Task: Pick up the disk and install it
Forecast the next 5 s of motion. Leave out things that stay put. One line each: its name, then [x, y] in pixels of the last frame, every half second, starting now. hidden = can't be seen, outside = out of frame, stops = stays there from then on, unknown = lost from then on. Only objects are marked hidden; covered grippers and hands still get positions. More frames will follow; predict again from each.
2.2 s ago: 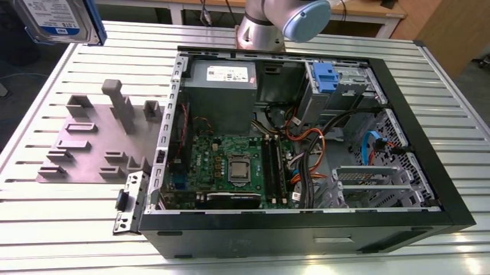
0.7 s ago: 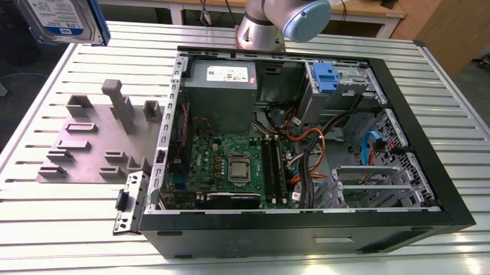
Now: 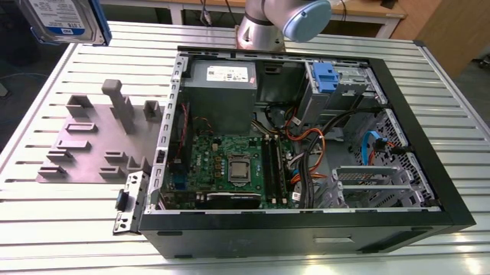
hard disk in blue caddy: [66, 21] [67, 21] [68, 21] [68, 21] [69, 21] [70, 21] [70, 21] [72, 21] [74, 21] stops

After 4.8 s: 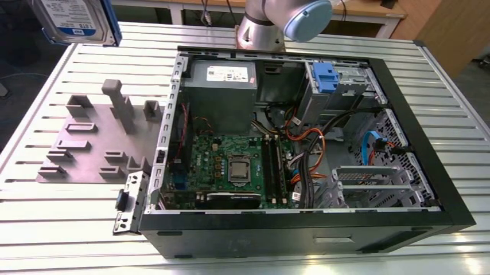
hard disk in blue caddy: [77, 21] [77, 21] [78, 22] [79, 22] [81, 23] [85, 23] [87, 23] [88, 23] [90, 23] stops

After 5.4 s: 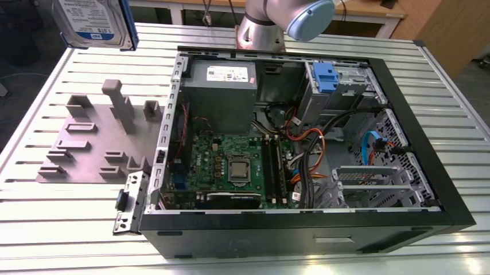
hard disk in blue caddy: [93, 23] [95, 23] [96, 23] [97, 23] [99, 23] [100, 23] [100, 23] [101, 23] [104, 23] [106, 24] [108, 24]

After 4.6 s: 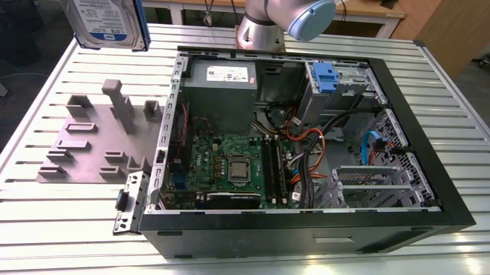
hard disk in blue caddy: [106, 24] [109, 24] [111, 24] [113, 24] [115, 24] [116, 24] [117, 24] [119, 24] [117, 25] [121, 26] [127, 26]

